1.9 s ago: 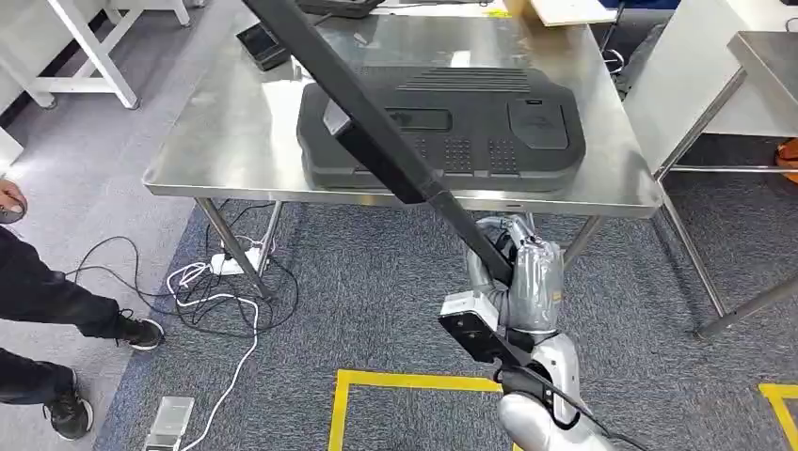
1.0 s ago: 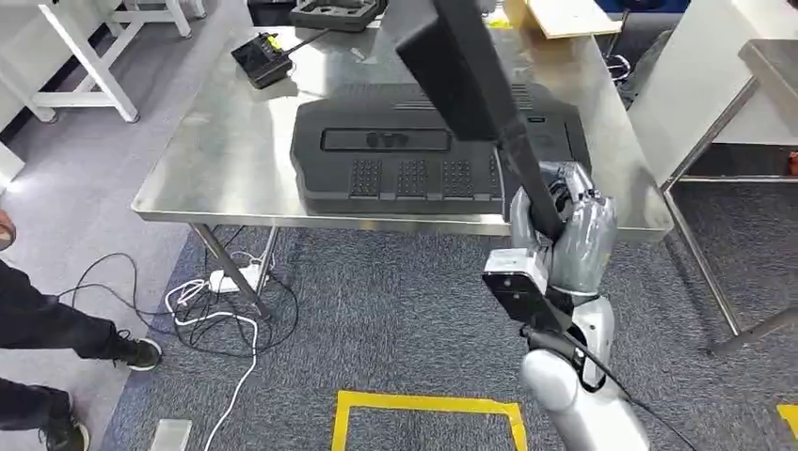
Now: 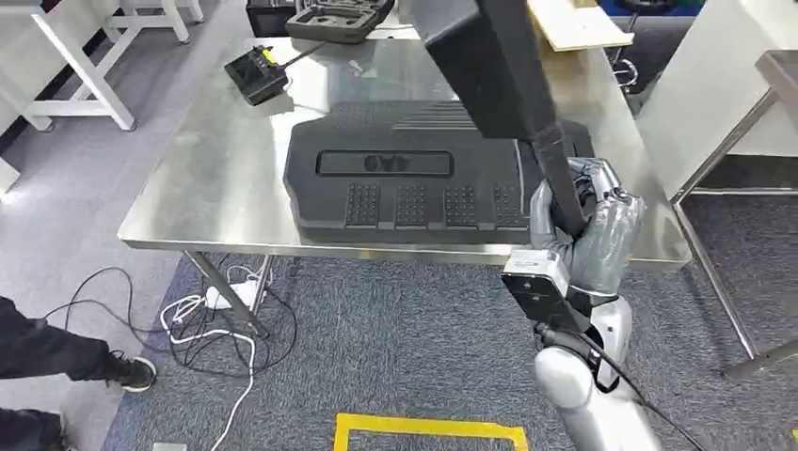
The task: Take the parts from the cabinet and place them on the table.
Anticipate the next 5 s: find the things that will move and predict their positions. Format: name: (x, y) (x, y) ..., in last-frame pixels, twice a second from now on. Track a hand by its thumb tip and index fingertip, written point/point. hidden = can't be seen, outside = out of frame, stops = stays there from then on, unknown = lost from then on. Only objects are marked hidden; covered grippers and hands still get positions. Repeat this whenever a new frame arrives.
black plastic license plate holder: (509, 69) (524, 64) (538, 60) (550, 52) (555, 40) (520, 52) (494, 56) (485, 59) (475, 67) (462, 79) (489, 91)
right robot hand: (542, 184)/(575, 168) (551, 180)/(584, 165) (560, 175)/(594, 161) (566, 168)/(600, 156) (569, 159)/(600, 149) (570, 161)/(591, 136) (557, 160)/(572, 129) (554, 164)/(567, 133) (563, 176)/(572, 147) (574, 188)/(582, 155) (610, 203)/(626, 162)

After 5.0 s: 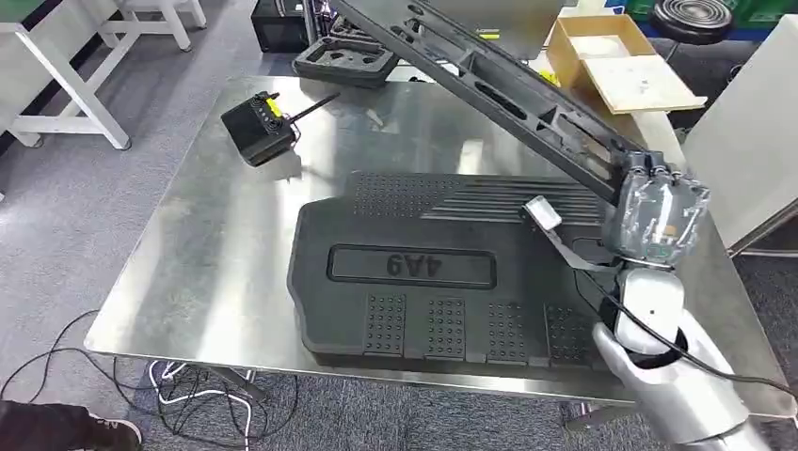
black plastic license plate holder: (489, 91) (503, 108) (516, 126) (530, 143) (490, 209) stops
right robot hand: (610, 203)/(626, 162) (621, 211)/(634, 170) (632, 220)/(642, 179) (643, 228)/(650, 187) (585, 258)/(591, 229) (575, 261)/(581, 226) (564, 265)/(572, 224) (559, 264)/(561, 208) (556, 262)/(549, 189) (550, 262)/(540, 189) (549, 268)/(556, 215)

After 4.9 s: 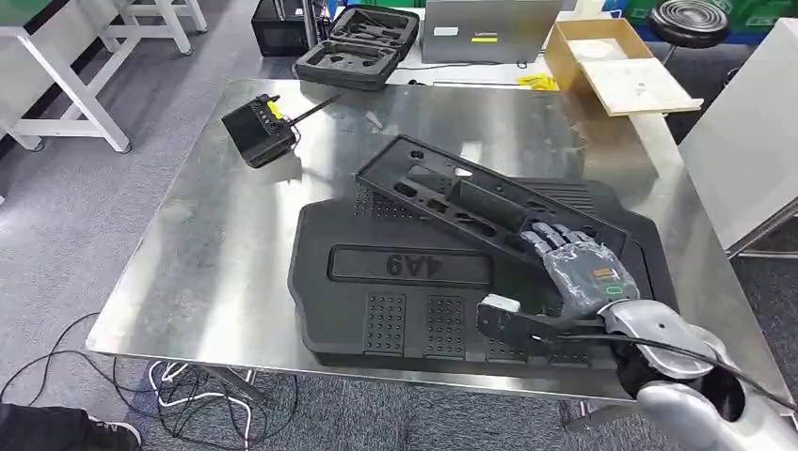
black plastic license plate holder: (491, 209) (489, 221) (489, 221) (467, 218) (445, 216) (431, 206) (431, 186) (451, 168) (471, 150) (473, 132) (468, 113)
right robot hand: (540, 278)/(524, 234) (585, 228)/(686, 140) (603, 225)/(751, 159) (592, 226)/(736, 161) (580, 227)/(722, 163) (574, 229)/(714, 166) (576, 230)/(714, 169) (585, 235)/(728, 178) (596, 239)/(743, 185) stops

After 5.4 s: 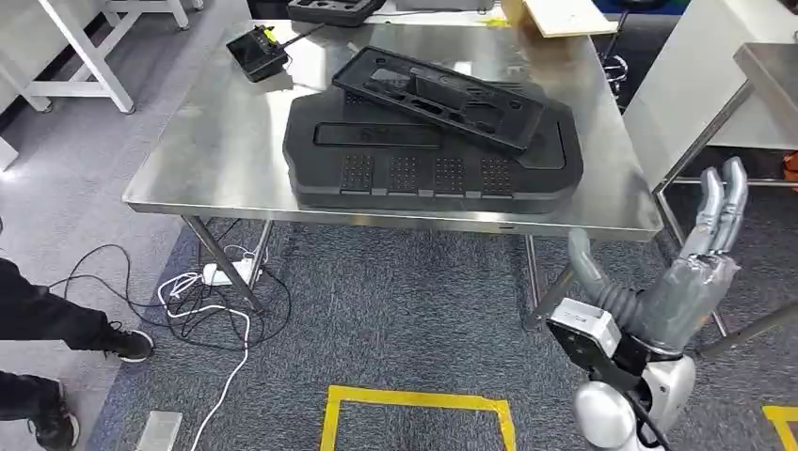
black plastic license plate holder: (439, 97) (468, 82) (429, 65) (458, 55) (423, 40) (426, 31) (428, 24) (429, 17) (431, 11) (432, 6) (434, 2)
right robot hand: (577, 230)/(710, 171) (601, 239)/(747, 186) (583, 233)/(716, 174) (608, 239)/(759, 188) (595, 228)/(737, 173) (603, 230)/(749, 176) stops
human hand: outside (30, 186)/(45, 183) (9, 186)/(24, 183) (47, 148)/(61, 145) (29, 151)/(42, 147) (47, 137)/(60, 134) (60, 123)/(72, 121) (63, 111)/(75, 109) (67, 99)/(78, 97) (69, 90)/(81, 88) (70, 86)/(82, 85)

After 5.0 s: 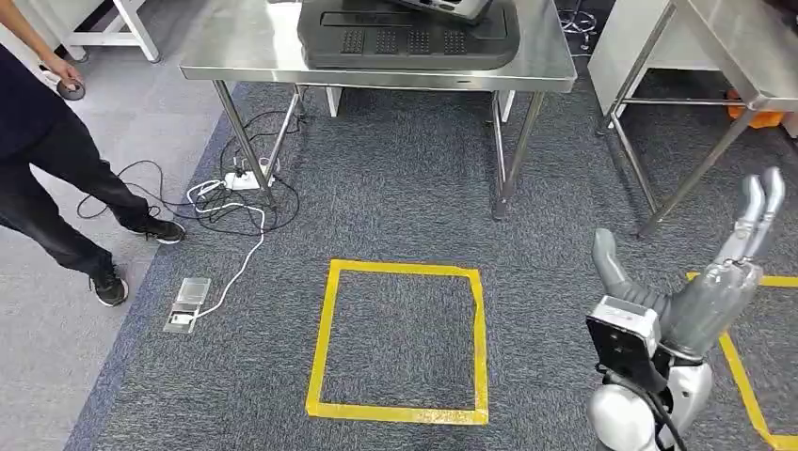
black plastic license plate holder: (434, 2) (462, 2) (448, 2) (496, 1) (541, 2) (607, 10) (680, 19) (723, 25) hidden hidden hidden
right robot hand: (602, 230)/(752, 177) (618, 238)/(777, 189) (602, 235)/(752, 180) (617, 241)/(773, 190) (610, 235)/(761, 182) (607, 233)/(756, 178) (607, 232)/(756, 177) (608, 234)/(756, 177) (610, 239)/(758, 182) (612, 243)/(759, 186) (597, 239)/(737, 178)
human hand: (70, 86)/(82, 85) (97, 64)/(108, 62) (81, 69)/(93, 66) (134, 49)/(144, 49) (186, 35)/(196, 34) (253, 24)/(262, 23) (324, 15)/(332, 12) (400, 12)/(407, 10) (483, 20)/(490, 21) (566, 28)/(573, 31) (633, 39)/(641, 43)

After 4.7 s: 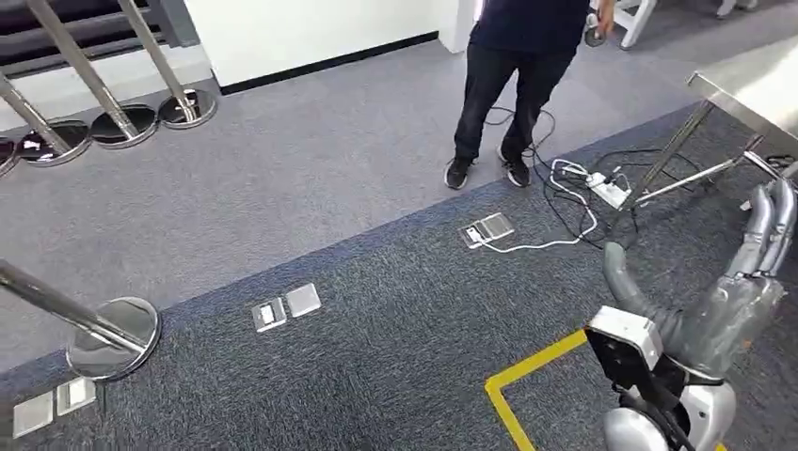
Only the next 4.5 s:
right robot hand: (612, 245)/(759, 188) (587, 234)/(722, 172) (601, 242)/(742, 183) (585, 242)/(719, 179) (569, 243)/(695, 175) (555, 238)/(673, 169) (548, 238)/(661, 168) (542, 243)/(654, 170) (528, 247)/(634, 173) (514, 248)/(612, 174)
human hand: (600, 31)/(606, 35) (656, 45)/(665, 49) (776, 90)/(787, 95) outside outside outside outside outside outside outside

